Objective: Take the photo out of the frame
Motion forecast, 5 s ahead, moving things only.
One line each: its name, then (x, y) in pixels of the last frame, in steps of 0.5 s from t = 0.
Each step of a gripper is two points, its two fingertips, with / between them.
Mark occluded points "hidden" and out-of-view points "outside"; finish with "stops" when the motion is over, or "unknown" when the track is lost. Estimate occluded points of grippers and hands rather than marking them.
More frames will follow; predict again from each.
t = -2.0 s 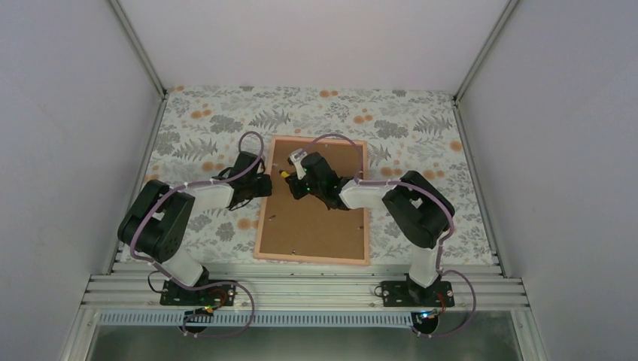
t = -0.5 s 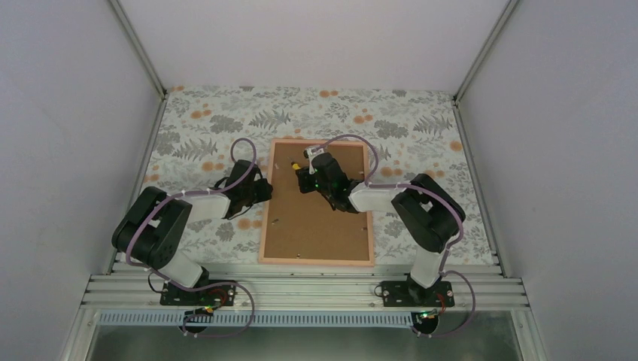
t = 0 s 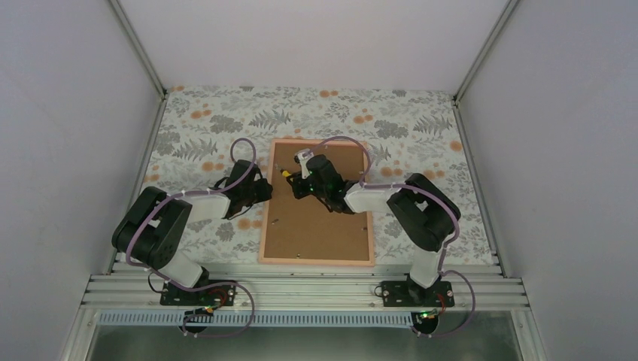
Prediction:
pink wooden picture frame: (318, 201) (318, 201) (320, 202) (321, 203) (322, 204) (323, 205) (324, 205) (324, 205) (324, 205) (317, 199) (306, 192)
yellow and black screwdriver: (287, 176) (286, 177) (286, 178) (287, 178) (296, 174) (312, 167) (325, 165) (333, 168) (335, 169) (334, 172) (331, 173)
robot's left gripper: (267, 189)/(271, 188) (267, 190)/(271, 188) (268, 190)/(272, 189) (269, 191)/(272, 189) (270, 192)/(274, 190) (267, 199)/(269, 197) (249, 179)/(271, 170) (267, 137)/(292, 149) (283, 141)/(299, 154) (285, 140)/(293, 146) (251, 148)/(260, 150)
robot's right gripper: (288, 179)/(290, 178) (288, 179)/(290, 178) (290, 180)/(292, 180) (290, 181)/(293, 181) (291, 181)/(293, 181) (309, 166)/(311, 166) (329, 168)/(332, 168) (334, 173)/(337, 172) stops

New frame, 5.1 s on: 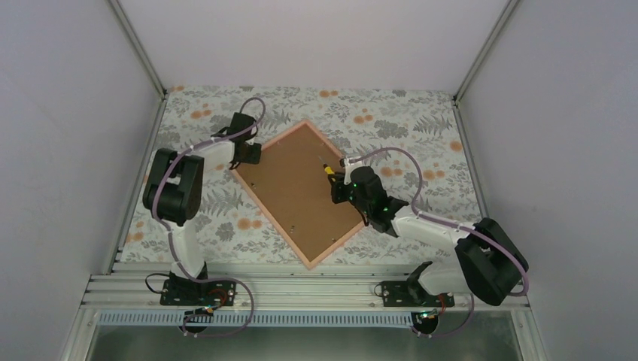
pink wooden picture frame: (304, 190) (321, 199) (345, 202) (345, 202) (339, 202) (333, 201) (332, 200) (332, 199) (332, 195) stops
yellow and black screwdriver: (330, 173) (311, 177) (306, 183) (313, 182) (306, 187) (295, 194) (287, 198) (288, 195) (292, 190) (308, 184) (323, 178)
robot's left gripper: (247, 154)/(256, 155) (250, 182)/(259, 181) (265, 203)/(278, 202) (273, 176)/(287, 179) (278, 180)/(284, 181) (263, 195)/(268, 195) (263, 196)/(267, 196) (264, 197)/(268, 196) (265, 199)/(269, 198) (264, 213)/(272, 208) (252, 169)/(273, 169)
robot's right gripper: (330, 176)/(332, 175) (310, 180)/(312, 180) (306, 186)/(309, 185) (313, 185)/(315, 184) (312, 187)/(314, 186) (293, 199)/(295, 197) (287, 200)/(289, 198) (289, 199)/(291, 198) (292, 194)/(294, 194) (309, 180)/(312, 180) (324, 181)/(327, 181)

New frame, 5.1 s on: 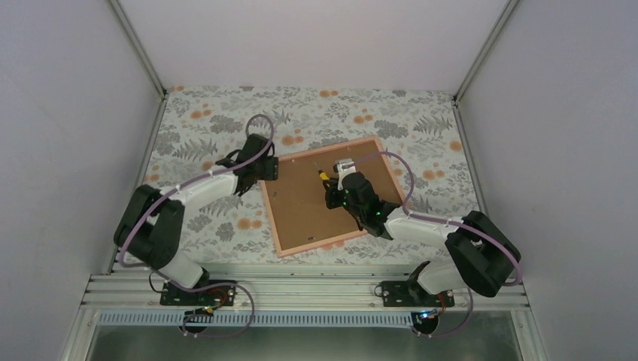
pink wooden picture frame: (332, 193) (332, 193) (333, 193) (333, 186) (328, 180) (330, 184) (331, 184) (330, 182) (327, 179) (324, 176) (322, 174)
yellow and black screwdriver: (325, 178) (324, 179) (323, 180) (320, 181) (307, 187) (297, 196) (294, 199) (296, 197) (301, 193) (298, 196) (289, 202)
robot's left gripper: (252, 163)/(274, 165) (266, 152)/(284, 160) (271, 156)/(285, 163) (272, 163)/(277, 166) (259, 186)/(264, 187) (261, 202)/(271, 202) (265, 199)/(271, 200) (268, 199)/(273, 200) (267, 201)/(272, 201) stops
robot's right gripper: (324, 182)/(327, 181) (325, 183)/(327, 183) (324, 184)/(326, 183) (321, 186)/(323, 185) (307, 190)/(309, 189) (297, 202)/(299, 200) (296, 203)/(298, 202) (296, 201)/(297, 200) (302, 196)/(304, 195) (302, 193)/(304, 192) (290, 205)/(292, 204)

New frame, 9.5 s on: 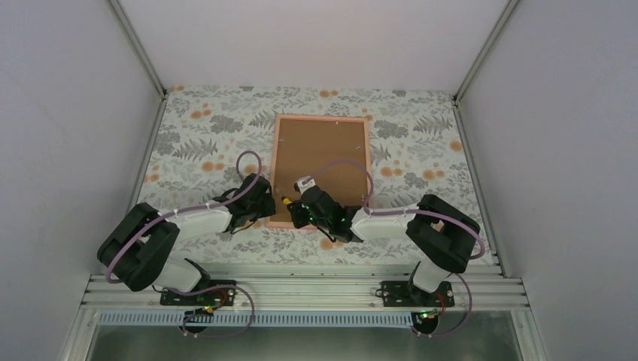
pink wooden picture frame: (322, 171) (322, 171) (322, 171) (323, 171) (322, 174) (322, 177) (321, 179) (318, 186) (316, 191) (317, 193) (318, 197)
yellow and black screwdriver: (288, 202) (287, 201) (290, 199) (296, 194) (300, 189) (303, 184) (305, 178) (294, 174) (288, 172) (289, 170) (293, 166)
robot's left gripper: (268, 205)/(272, 204) (268, 205)/(272, 204) (270, 205)/(274, 204) (270, 205)/(274, 204) (262, 218)/(273, 216) (257, 173)/(274, 171) (265, 170)/(276, 170) (268, 173)/(273, 173) (267, 179)/(271, 179) (268, 179)/(272, 179) (270, 184)/(274, 184)
robot's right gripper: (289, 206)/(291, 206) (288, 204)/(290, 203) (288, 203)/(291, 202) (296, 198)/(298, 197) (300, 190)/(302, 189) (307, 182)/(310, 181) (306, 182)/(308, 181) (294, 177)/(296, 176) (288, 173)/(290, 173) (290, 171)/(293, 170) (297, 165)/(299, 164)

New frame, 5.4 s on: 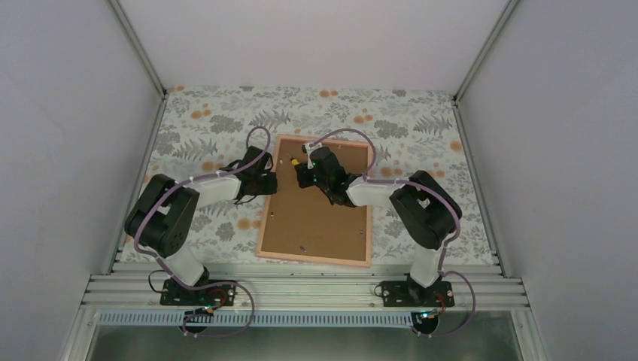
pink wooden picture frame: (319, 199) (311, 198) (309, 195) (312, 196) (312, 196) (312, 196) (312, 196) (313, 187) (316, 183) (320, 188) (324, 192)
yellow and black screwdriver: (296, 164) (306, 165) (316, 163) (325, 169) (329, 174) (330, 176) (330, 176) (329, 176) (319, 178) (304, 180) (289, 183)
robot's left gripper: (269, 185)/(273, 185) (259, 191)/(263, 190) (257, 204)/(264, 200) (245, 162)/(273, 162) (262, 144)/(284, 155) (271, 134)/(289, 144) (279, 140)/(288, 146) (267, 147)/(272, 149) (246, 167)/(252, 167) (243, 187)/(249, 186) (256, 192)/(261, 191)
robot's right gripper: (297, 167)/(299, 166) (306, 169)/(308, 169) (317, 164)/(319, 164) (325, 171)/(327, 171) (331, 178)/(333, 178) (330, 179)/(333, 178) (330, 179)/(332, 179) (329, 179)/(331, 179) (323, 178)/(325, 178) (295, 186)/(297, 185) (287, 188)/(289, 187)

